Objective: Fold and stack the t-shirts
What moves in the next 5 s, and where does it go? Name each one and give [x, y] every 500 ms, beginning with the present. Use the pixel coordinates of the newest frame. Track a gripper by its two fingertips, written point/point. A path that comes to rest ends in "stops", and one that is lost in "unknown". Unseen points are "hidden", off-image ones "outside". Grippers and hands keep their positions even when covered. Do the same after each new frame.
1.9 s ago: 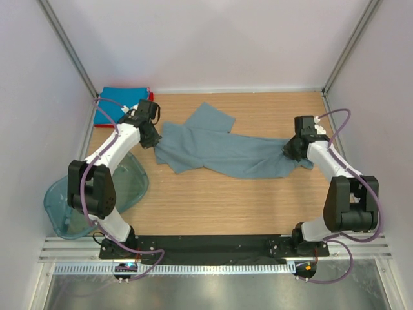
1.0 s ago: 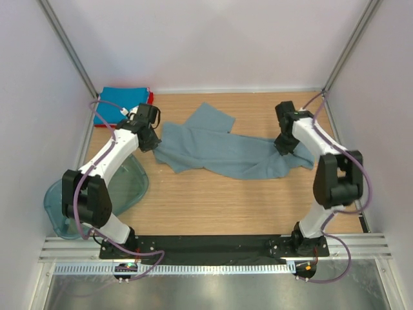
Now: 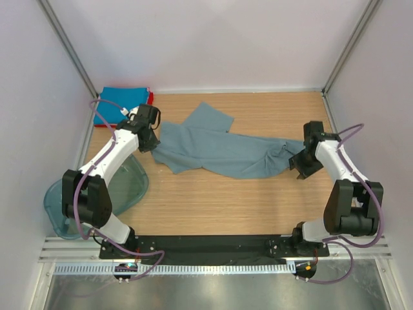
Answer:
grey-blue t-shirt: [222, 147] [222, 147] [222, 147] [222, 147] [226, 146] [244, 138] [242, 138] [231, 139] [245, 75] [235, 91] [234, 138]
robot's left gripper: [150, 148]/[150, 148] [152, 148]/[152, 148] [153, 149]/[153, 149] [154, 148]/[154, 148] [154, 145]/[154, 145] [158, 100]/[158, 100] [110, 88]/[110, 88] [147, 41]/[147, 41] [141, 13]/[141, 13] [132, 67]/[132, 67] [143, 161]/[143, 161]
robot's right gripper: [292, 169]/[298, 178] [288, 165]/[292, 175] [289, 163]/[293, 172] [288, 161]/[291, 169] [293, 169]/[293, 169] [347, 120]/[347, 120] [372, 113]/[372, 113] [327, 67]/[327, 67] [354, 42]/[354, 42] [344, 90]/[344, 90] [325, 167]/[325, 167]

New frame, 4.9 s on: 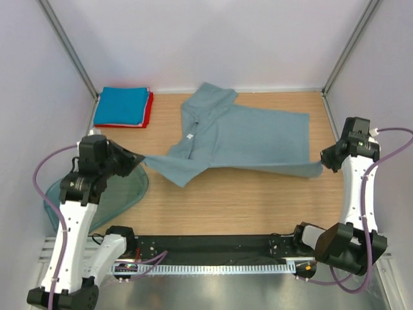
grey-blue t-shirt: [234, 138] [240, 144] [238, 152] [238, 153] [238, 153] [239, 154] [240, 154] [242, 151] stops
robot's left gripper: [143, 156]/[143, 156] [150, 173]/[150, 173] [154, 192]/[154, 192] [161, 205]/[161, 205] [158, 192]/[158, 192] [157, 192]/[157, 192] [165, 184]/[165, 184] [171, 171]/[171, 171] [173, 165]/[173, 165] [179, 146]/[190, 145] [189, 136]/[198, 136]
robot's right gripper: [324, 162]/[324, 162] [332, 183]/[332, 183] [332, 192]/[332, 192] [333, 193]/[333, 193] [330, 201]/[330, 201] [333, 201]/[333, 201] [327, 191]/[327, 191] [327, 190]/[327, 190] [325, 191]/[325, 191] [311, 175]/[319, 181] [299, 158]/[309, 166]

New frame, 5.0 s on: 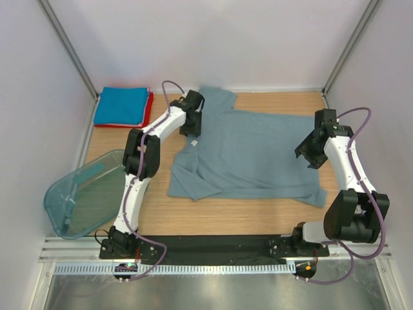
robot's left gripper: [188, 135]/[196, 135] [188, 127]/[188, 127] [192, 125]/[199, 125] [196, 124]/[202, 124] [195, 122]/[195, 122] [175, 122]/[175, 122] [166, 128]/[166, 128] [160, 128]/[161, 128] [158, 123]/[163, 122] [183, 172]/[189, 173] [187, 185]/[194, 188]
robot's right gripper: [299, 157]/[309, 166] [298, 158]/[308, 167] [296, 158]/[306, 166] [295, 158]/[305, 167] [295, 159]/[305, 167] [295, 158]/[305, 166] [294, 159]/[304, 166] [292, 151]/[300, 157] [291, 142]/[300, 148] [287, 161]/[297, 168] [285, 170]/[294, 177]

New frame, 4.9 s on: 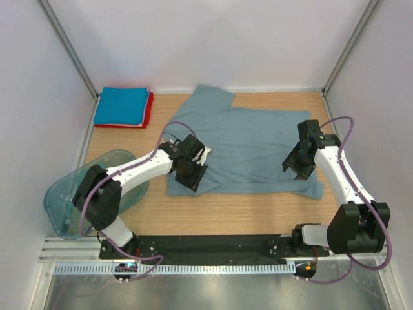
robot's left gripper: [189, 186]/[196, 190] [172, 157]/[179, 154] [170, 166]/[174, 162] [167, 171]/[171, 168] [169, 172]/[172, 169] [169, 169]/[169, 169] [162, 173]/[162, 173] [164, 182]/[164, 182] stops
robot's right gripper: [285, 171]/[295, 178] [280, 169]/[290, 176] [281, 168]/[291, 175] [281, 170]/[291, 176] [281, 172]/[291, 179] [282, 173]/[292, 180] [287, 175]/[297, 183] [304, 180]/[313, 188] [314, 180]/[321, 189] stops

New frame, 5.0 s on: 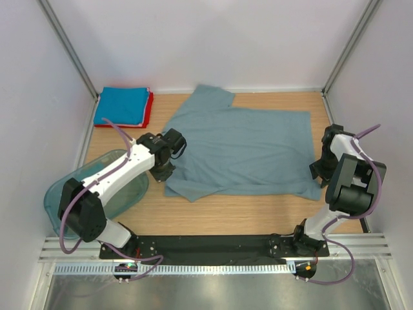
robot's left gripper: [163, 179]/[163, 179] [165, 179]/[165, 179] [163, 181]/[163, 181] [168, 192]/[168, 192] [179, 208]/[179, 208] [171, 202]/[171, 202] [169, 164]/[169, 164] [159, 152]/[159, 152] [175, 134]/[175, 134] [178, 132]/[178, 132] [173, 132]/[173, 132]
robot's right gripper: [315, 179]/[323, 188] [317, 181]/[321, 186] [320, 185]/[320, 185] [326, 190]/[326, 190] [328, 192]/[328, 192] [334, 194]/[334, 194] [333, 189]/[333, 189] [330, 175]/[330, 175] [321, 167]/[321, 167] stops

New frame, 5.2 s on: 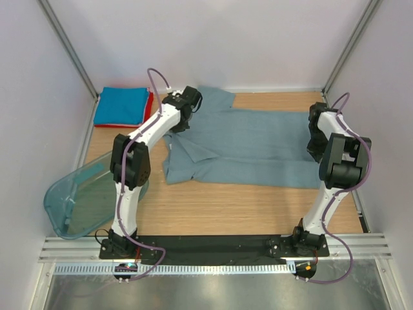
grey-blue t-shirt: [239, 141] [239, 141] [239, 141] [239, 141] [241, 142] [244, 143] [245, 144] stops
robot's left gripper: [174, 131]/[174, 131] [174, 132]/[174, 132] [170, 121]/[181, 120] [163, 163]/[174, 162] [165, 181]/[176, 181] [173, 182]/[181, 182] [172, 183]/[172, 183] [164, 172]/[173, 173] [159, 132]/[164, 127] [152, 145]/[158, 139] [147, 148]/[154, 143]
robot's right gripper: [319, 162]/[319, 162] [317, 160]/[317, 160] [309, 153]/[317, 157] [311, 176]/[318, 184] [313, 179]/[315, 180] [317, 179]/[318, 180] [320, 181]/[321, 181] [316, 174]/[321, 177] [229, 142]/[235, 141] [200, 152]/[205, 150] [198, 159]/[202, 157]

